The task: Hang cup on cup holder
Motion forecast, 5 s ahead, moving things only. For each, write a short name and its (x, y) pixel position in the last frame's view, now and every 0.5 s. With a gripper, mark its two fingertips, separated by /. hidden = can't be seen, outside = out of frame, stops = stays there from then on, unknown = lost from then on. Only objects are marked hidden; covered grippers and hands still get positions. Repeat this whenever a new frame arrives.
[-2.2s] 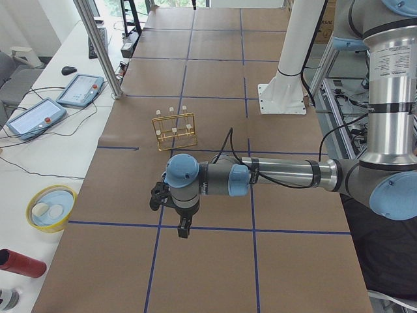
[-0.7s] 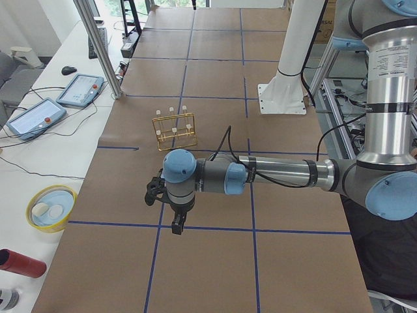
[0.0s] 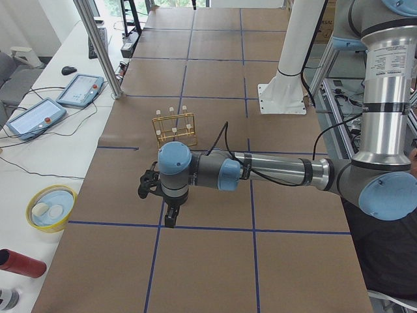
robot's left gripper: (173, 223)/(180, 200) (167, 216)/(173, 193) (166, 187)/(172, 167) (163, 167)/(167, 149) (167, 160)/(169, 143) (172, 166)/(174, 148) (174, 177)/(175, 161) (174, 182)/(175, 166) (173, 185)/(174, 169) stops

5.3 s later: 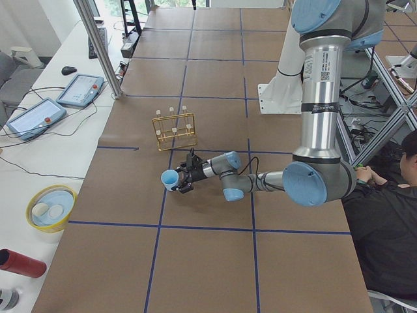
light blue cup: (170, 181) (170, 181) (170, 181) (169, 180) (168, 180) (166, 180) (165, 175) (164, 164) (168, 155) (172, 145) (176, 136)
robot's left gripper: (172, 189)/(173, 173) (173, 192)/(175, 176) (173, 190)/(174, 175) (168, 191)/(169, 175) (165, 193)/(166, 177) (165, 193)/(166, 178) (163, 187)/(164, 176) (162, 175)/(164, 163) (167, 162)/(170, 151) (167, 155)/(173, 148) (166, 142)/(174, 141)

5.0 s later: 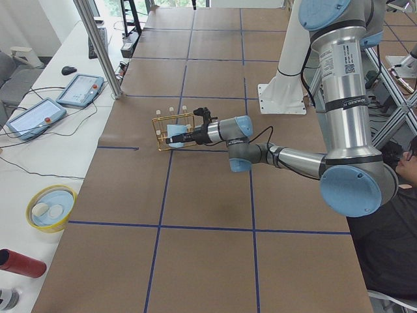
light blue cup: (177, 136) (179, 130) (181, 124) (184, 118) (187, 119) (191, 120) (192, 121) (191, 122) stops
robot's left gripper: (166, 141)/(174, 141) (165, 133)/(171, 139) (172, 123)/(175, 134) (174, 113)/(177, 128) (180, 111)/(182, 127) (184, 113)/(184, 128) (184, 115)/(185, 129) stops

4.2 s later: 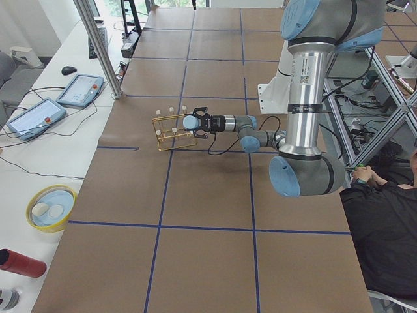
light blue cup: (190, 123) (190, 124) (189, 125) (189, 127) (189, 130) stops
robot's left gripper: (184, 116)/(184, 130) (183, 117)/(184, 130) (183, 118)/(183, 132) (182, 119)/(183, 132) (182, 119)/(182, 132) (184, 116)/(184, 135) (183, 115)/(183, 134) (185, 117)/(185, 137) (188, 123)/(186, 140) (188, 128)/(190, 137) (186, 129)/(191, 129)

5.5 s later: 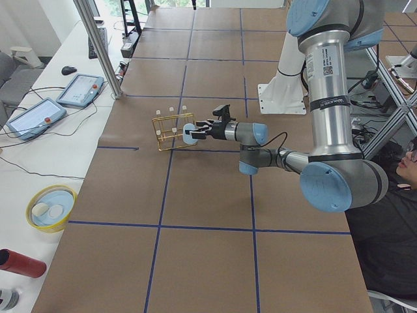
robot's left gripper: (186, 131)/(196, 125) (180, 144)/(193, 136) (178, 163)/(192, 153) (172, 185)/(185, 173) (167, 194)/(178, 177) (157, 212)/(170, 193) (164, 225)/(174, 203) (173, 232)/(180, 209) (166, 231)/(175, 208) stops

